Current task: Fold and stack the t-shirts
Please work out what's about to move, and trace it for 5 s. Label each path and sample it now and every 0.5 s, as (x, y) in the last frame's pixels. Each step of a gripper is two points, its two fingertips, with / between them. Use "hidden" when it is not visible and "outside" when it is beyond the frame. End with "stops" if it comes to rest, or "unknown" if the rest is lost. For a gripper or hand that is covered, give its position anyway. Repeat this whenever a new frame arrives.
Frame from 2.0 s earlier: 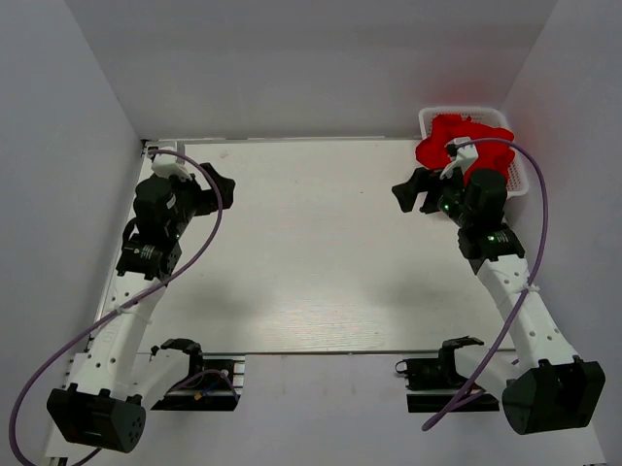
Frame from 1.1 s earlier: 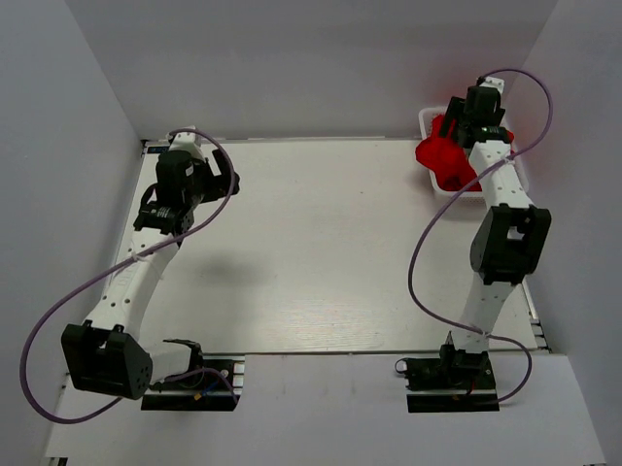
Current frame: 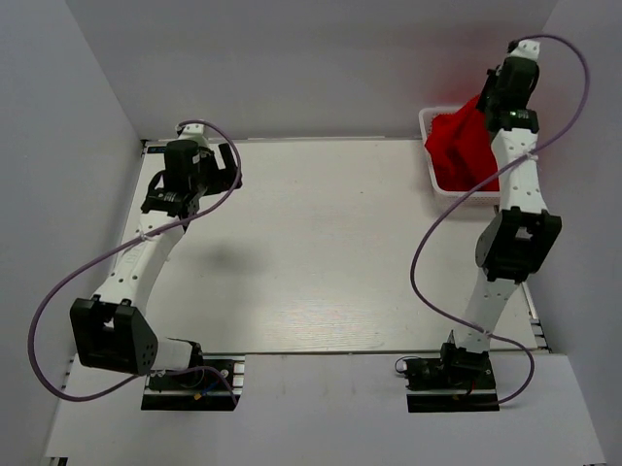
red t-shirt: (463, 138) (451, 98) (370, 121) (310, 223) (311, 230) (311, 230) (311, 230) (311, 231) (309, 232) (305, 231) (313, 213)
robot's left gripper: (208, 178)/(239, 173) (200, 182)/(232, 176) (196, 202)/(228, 195) (190, 214)/(223, 206) (197, 225)/(229, 217) (205, 239)/(236, 231) (226, 251)/(252, 246) (255, 236)/(255, 236) (247, 244)/(247, 244) (245, 243)/(245, 243) (226, 198)/(226, 198)
robot's right gripper: (489, 96)/(489, 96) (485, 34)/(485, 34) (396, 42)/(396, 42) (329, 202)/(329, 202) (329, 208)/(352, 200) (346, 212)/(372, 201) (353, 246)/(378, 237) (350, 259)/(374, 249) (332, 266)/(350, 259) (329, 257)/(330, 257) (358, 200)/(358, 200)

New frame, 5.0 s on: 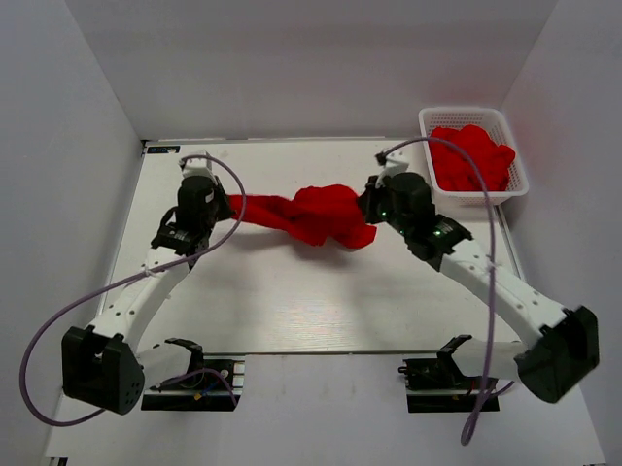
red t-shirt: (313, 215) (327, 181) (305, 162) (285, 211) (297, 274) (317, 289) (317, 289) (316, 289) (310, 282) (303, 272) (295, 257)
robot's left gripper: (226, 198)/(226, 198) (183, 121)/(183, 121) (94, 69)/(94, 69) outside (213, 144)/(219, 143) (212, 159)/(241, 156) (250, 222)/(276, 220) (248, 236)/(276, 234) (240, 225)/(268, 223) (237, 213)/(265, 212) (236, 192)/(262, 194)
robot's right gripper: (358, 200)/(358, 200) (432, 121)/(432, 121) (511, 79)/(511, 79) (519, 129)/(519, 129) (376, 207)/(384, 205) (363, 190)/(394, 188) (367, 224)/(397, 225) (371, 233)/(398, 238) (388, 227)/(415, 234) (389, 222)/(389, 222) (393, 203)/(395, 203)

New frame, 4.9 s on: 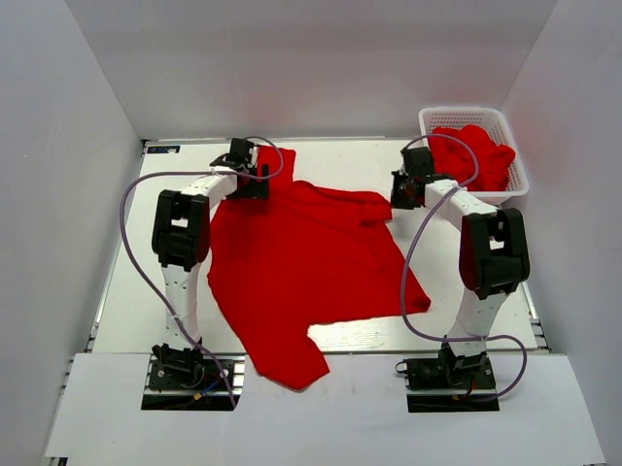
red t-shirt: (296, 259) (292, 250) (292, 250) (292, 250) (292, 250) (297, 240) (302, 234) (303, 233) (303, 233) (302, 227) (300, 216)
robot's left gripper: (235, 197)/(262, 198) (239, 182)/(264, 184) (234, 179)/(261, 180) (235, 206)/(261, 205) (233, 211)/(260, 209) (231, 196)/(257, 194) (237, 185)/(262, 187) (247, 169)/(271, 171) (230, 232)/(257, 227) (224, 233)/(251, 227) (223, 207)/(249, 202)
robot's right gripper: (394, 206)/(394, 206) (376, 195)/(402, 197) (372, 200)/(397, 203) (371, 202)/(393, 206) (383, 207)/(383, 207) (404, 177)/(404, 177) (409, 172)/(420, 169) (375, 164)/(401, 157) (365, 241)/(391, 239) (370, 235)/(397, 235) (363, 212)/(389, 212)

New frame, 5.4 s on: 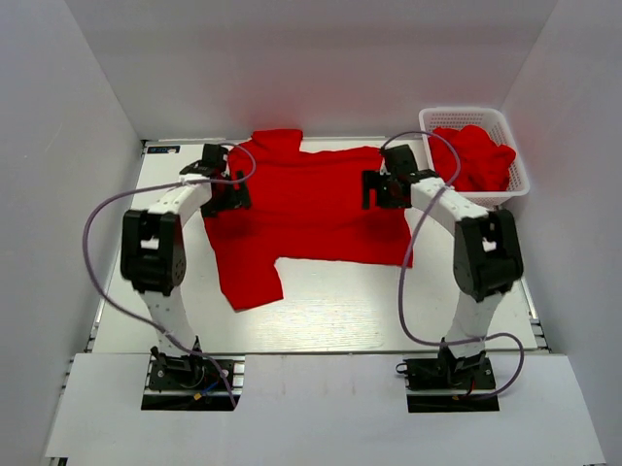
red t-shirt: (299, 210) (299, 210) (299, 210) (299, 210) (299, 210) (299, 210) (299, 210) (299, 212) (301, 224) (304, 221) (306, 214)
robot's left gripper: (219, 216)/(246, 208) (204, 293)/(233, 278) (210, 311)/(239, 296) (216, 310)/(239, 300) (235, 301)/(235, 301) (235, 301)/(235, 301) (235, 301)/(235, 301) (236, 301)/(236, 301) (235, 319)/(235, 319) (249, 283)/(249, 283) (259, 226)/(259, 226)
robot's right gripper: (364, 206)/(391, 206) (380, 234)/(409, 236) (385, 235)/(414, 238) (389, 234)/(418, 239) (393, 249)/(423, 255) (395, 258)/(424, 267) (394, 256)/(420, 264) (404, 261)/(404, 261) (407, 287)/(407, 287) (405, 280)/(405, 280) (403, 253)/(403, 253)

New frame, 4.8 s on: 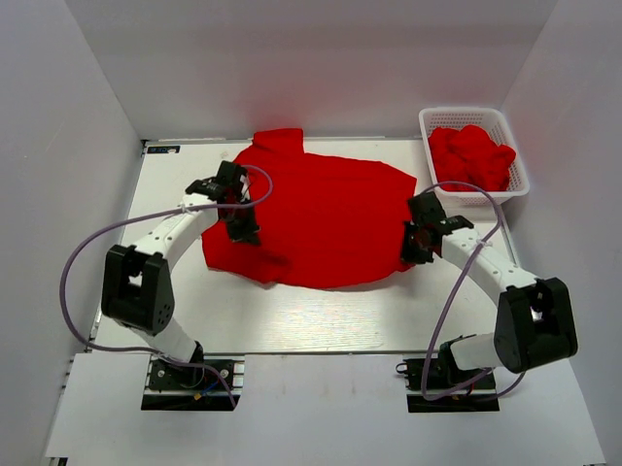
red t-shirt: (306, 217) (306, 209) (305, 202) stops
robot's left gripper: (259, 242)/(259, 242) (256, 201)/(256, 201) (247, 182)/(247, 182) (247, 173)/(247, 173) (252, 167)/(252, 167) (227, 158)/(251, 154) (228, 201)/(252, 195) (231, 225)/(255, 218) stops
robot's right gripper: (404, 261)/(404, 261) (401, 237)/(401, 237) (405, 226)/(405, 226) (410, 223)/(410, 223) (409, 223)/(409, 223) (396, 210)/(419, 215) (374, 217)/(402, 219) (357, 235)/(384, 235) (361, 246)/(387, 247) (361, 223)/(388, 225) (364, 203)/(391, 205)

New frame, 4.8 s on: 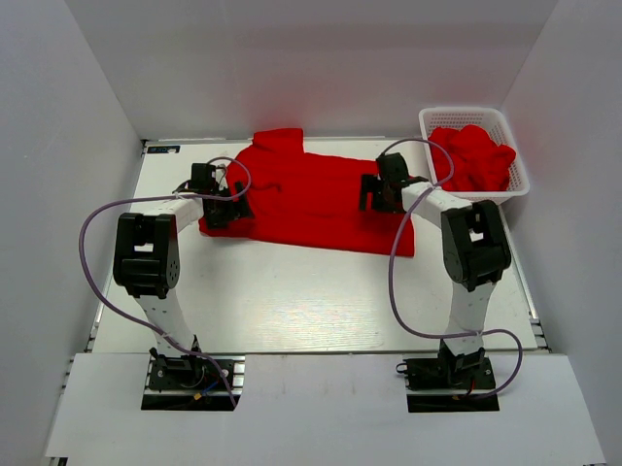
red t-shirt: (304, 197) (303, 199) (298, 224) (296, 248) stops
robot's left gripper: (227, 225)/(251, 217) (226, 231)/(251, 222) (218, 272)/(243, 258) (206, 247)/(235, 237) (217, 237)/(245, 241) (226, 240)/(253, 250) (222, 234)/(249, 245) (225, 231)/(252, 242) (224, 220)/(250, 232) (229, 193)/(255, 205) (246, 236)/(273, 237)
robot's right gripper: (363, 208)/(390, 210) (370, 223)/(397, 225) (374, 259)/(401, 265) (374, 264)/(402, 265) (370, 261)/(397, 259) (369, 259)/(397, 259) (371, 257)/(398, 256) (375, 250)/(403, 250) stops

